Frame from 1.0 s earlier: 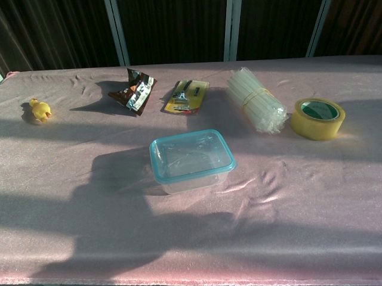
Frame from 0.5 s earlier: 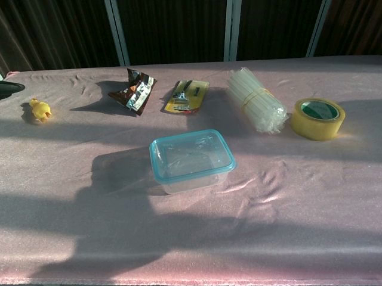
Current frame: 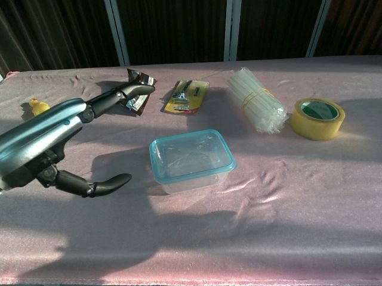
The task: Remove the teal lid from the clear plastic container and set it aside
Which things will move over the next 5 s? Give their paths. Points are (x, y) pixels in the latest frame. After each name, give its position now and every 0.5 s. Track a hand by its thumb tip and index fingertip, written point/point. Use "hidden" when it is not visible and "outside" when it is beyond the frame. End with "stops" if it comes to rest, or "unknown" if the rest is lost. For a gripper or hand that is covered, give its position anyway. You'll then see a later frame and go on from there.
teal plastic lid: (192, 155) (192, 155) (192, 155) (190, 155) (201, 161) (210, 166) (211, 169) (210, 170) stops
clear plastic container: (192, 163) (192, 163) (192, 163) (191, 164) (201, 169) (209, 174) (210, 177) (210, 178) (209, 178) stops
left robot hand: (131, 176)/(155, 89) (181, 179)/(195, 113) (193, 182)/(206, 124) (190, 185)/(204, 127) (197, 192)/(212, 131) (204, 198)/(220, 134) (205, 201)/(221, 137) (203, 202)/(220, 138) (203, 203)/(220, 139) (202, 205)/(221, 141) (202, 207)/(222, 143)
right robot hand: outside outside outside outside (335, 178)/(300, 133) (300, 182)/(276, 152) (264, 189)/(249, 170) (250, 192)/(242, 176) (247, 191)/(239, 177) (248, 188)/(240, 172) (240, 184)/(233, 168)

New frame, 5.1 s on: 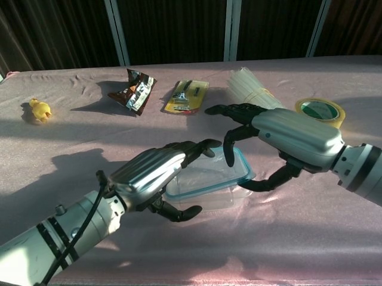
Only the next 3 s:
teal plastic lid: (208, 171) (209, 163) (211, 143) (234, 123) (285, 119) (272, 160) (266, 167)
clear plastic container: (207, 181) (207, 180) (202, 170) (191, 181) (186, 191) stops
bundle of clear straws: (257, 101) (257, 101) (257, 101) (257, 101) (253, 101) (233, 104) (217, 110)
left robot hand: (202, 207)/(222, 143) (201, 201)/(223, 135) (194, 183)/(214, 114) (175, 171)/(196, 96) (136, 171)/(158, 95) (88, 176)/(110, 103) (35, 174)/(56, 99)
right robot hand: (238, 183)/(231, 167) (229, 180)/(246, 173) (230, 163)/(249, 157) (253, 143)/(272, 138) (301, 140)/(313, 124) (307, 184)/(286, 124) (350, 177)/(303, 103)

